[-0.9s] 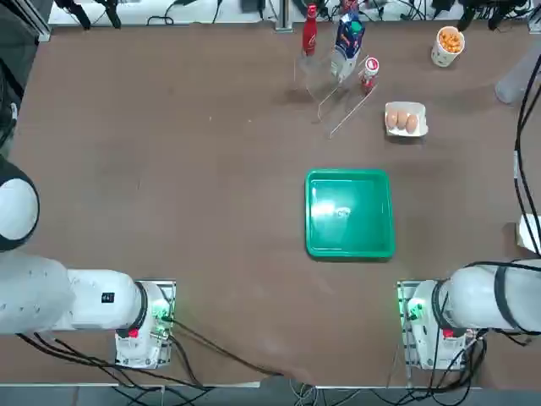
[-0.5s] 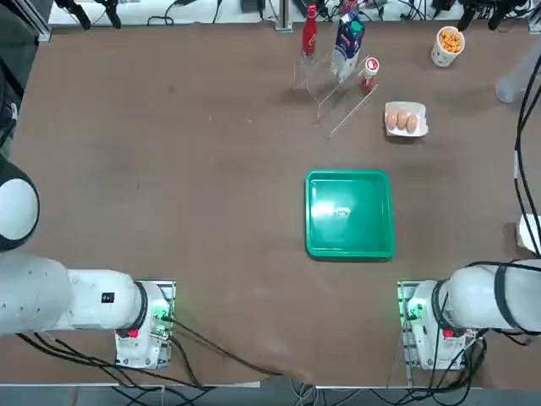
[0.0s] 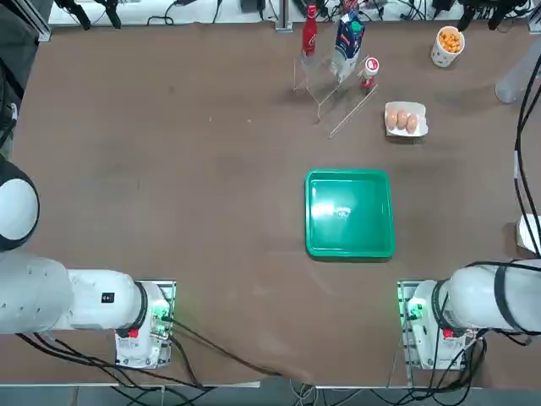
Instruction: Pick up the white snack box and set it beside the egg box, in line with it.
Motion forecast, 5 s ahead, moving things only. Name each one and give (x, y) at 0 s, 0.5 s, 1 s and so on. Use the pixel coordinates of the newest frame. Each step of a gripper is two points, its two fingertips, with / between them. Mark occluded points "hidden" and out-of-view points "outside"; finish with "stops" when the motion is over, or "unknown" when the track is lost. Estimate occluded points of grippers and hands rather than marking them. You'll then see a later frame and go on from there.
white snack box: (537, 233) (537, 233) (537, 233) (537, 233) (537, 233) (537, 233) (537, 233) hidden hidden (539, 131) (492, 105)
right gripper: (461, 30)/(492, 29) (487, 67)/(520, 67) (513, 116)/(534, 117) (523, 166)/(539, 167) (520, 199)/(538, 201) (518, 216)/(531, 216) (516, 232)/(524, 231) (523, 218)/(530, 217) (533, 195)/(539, 193) (522, 124)/(527, 122) (469, 103)/(475, 101)

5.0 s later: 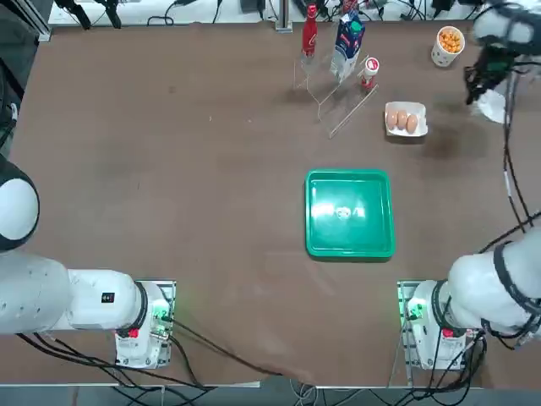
white snack box: (492, 105) (473, 109) (462, 115) (459, 119) (458, 121) stops
right gripper: (469, 103)/(475, 101) (451, 107)/(457, 105) (440, 112)/(446, 110) (439, 110)/(448, 108) (439, 99)/(454, 97) (439, 88)/(461, 86) (439, 82)/(464, 80) outside outside (450, 28)/(481, 27) (460, 32)/(491, 32)

